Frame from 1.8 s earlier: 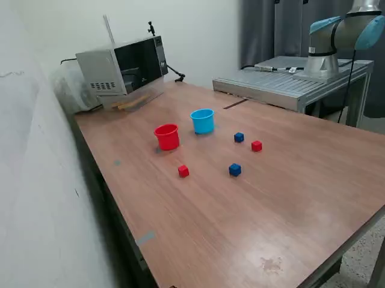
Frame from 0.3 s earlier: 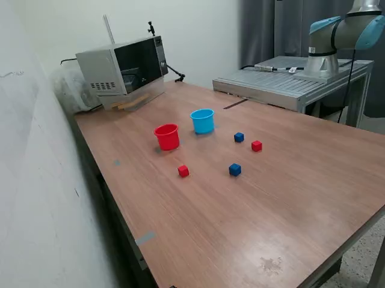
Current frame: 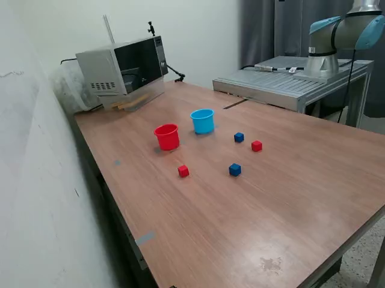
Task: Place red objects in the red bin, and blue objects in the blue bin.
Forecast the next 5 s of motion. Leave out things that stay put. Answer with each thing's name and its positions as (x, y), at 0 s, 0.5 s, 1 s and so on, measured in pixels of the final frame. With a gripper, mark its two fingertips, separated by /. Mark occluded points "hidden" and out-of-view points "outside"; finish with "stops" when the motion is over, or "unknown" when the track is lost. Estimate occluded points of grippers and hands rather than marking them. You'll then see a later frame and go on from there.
gripper: (282, 2)/outside (278, 24)/(304, 23) (260, 75)/(283, 77) (235, 103)/(254, 108) (229, 116)/(246, 122) (232, 121)/(250, 127) (233, 125)/(252, 130) (234, 129)/(253, 134) (233, 131)/(252, 136) (242, 137)/(242, 137) (241, 137)/(241, 137)

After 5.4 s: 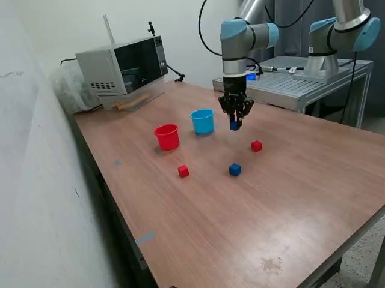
blue cube: (235, 125) (216, 105) hidden hidden hidden hidden hidden hidden hidden hidden hidden
blue cube: (235, 170) (235, 170) (235, 170) (235, 170) (235, 170) (235, 170) (235, 170) (235, 170) (235, 170) (234, 170) (230, 163)
gripper: (236, 124)/(236, 124) (217, 103)/(217, 103) (204, 101)/(204, 101) (197, 100)/(209, 105) (202, 97)/(217, 102) (231, 93)/(255, 97) (225, 112)/(251, 117) (215, 145)/(239, 153) (218, 160)/(241, 169) (230, 168)/(240, 172) (235, 171)/(235, 171)

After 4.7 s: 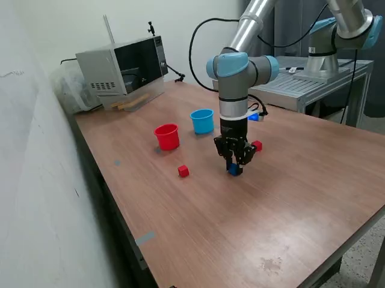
blue cube: (234, 170) (228, 159) (220, 139) (213, 119) (206, 104) (204, 107) hidden hidden hidden hidden hidden
gripper: (236, 172)/(236, 172) (230, 163)/(230, 163) (207, 107)/(207, 107) (205, 98)/(205, 98) (208, 106)/(208, 106) (205, 109)/(205, 109) (201, 105)/(206, 108) (207, 94)/(218, 99) (241, 91)/(261, 95) (246, 112)/(267, 117) (240, 133)/(259, 140)

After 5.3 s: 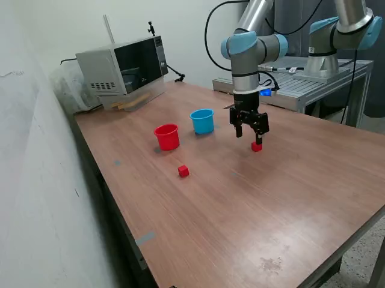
red cube: (257, 146) (257, 146) (257, 146) (251, 139) (212, 104) (168, 103) (164, 116) (165, 121) hidden hidden hidden
gripper: (241, 137)/(259, 144) (246, 139)/(264, 146) (258, 146)/(258, 146) (254, 140)/(254, 140) (214, 106)/(214, 106) (170, 104)/(170, 104) (165, 117)/(165, 117) (165, 121)/(165, 121) (164, 111)/(168, 119) (177, 97)/(189, 105) (187, 111)/(205, 120)

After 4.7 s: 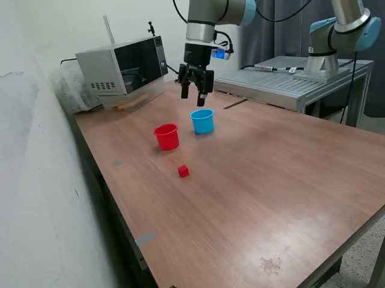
red cube: (183, 171) (183, 171) (183, 171) (183, 171) (183, 171) (182, 170) (177, 152) (163, 104) (164, 111) (166, 117) hidden
gripper: (185, 99)/(200, 106) (186, 125)/(204, 134) (183, 148)/(201, 159) (179, 162)/(195, 175) (173, 163)/(188, 175) (180, 174)/(180, 174) (175, 155)/(175, 155) (162, 107)/(162, 107) (164, 110)/(164, 110) (166, 120)/(166, 120) (165, 123)/(165, 123)

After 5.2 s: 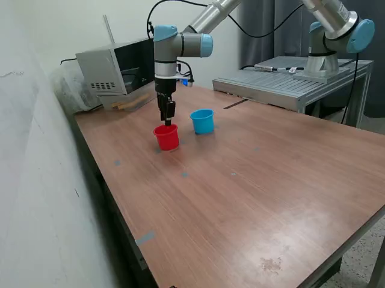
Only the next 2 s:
gripper: (164, 119)/(168, 124) (170, 96)/(178, 103) (231, 23)/(250, 24) outside outside

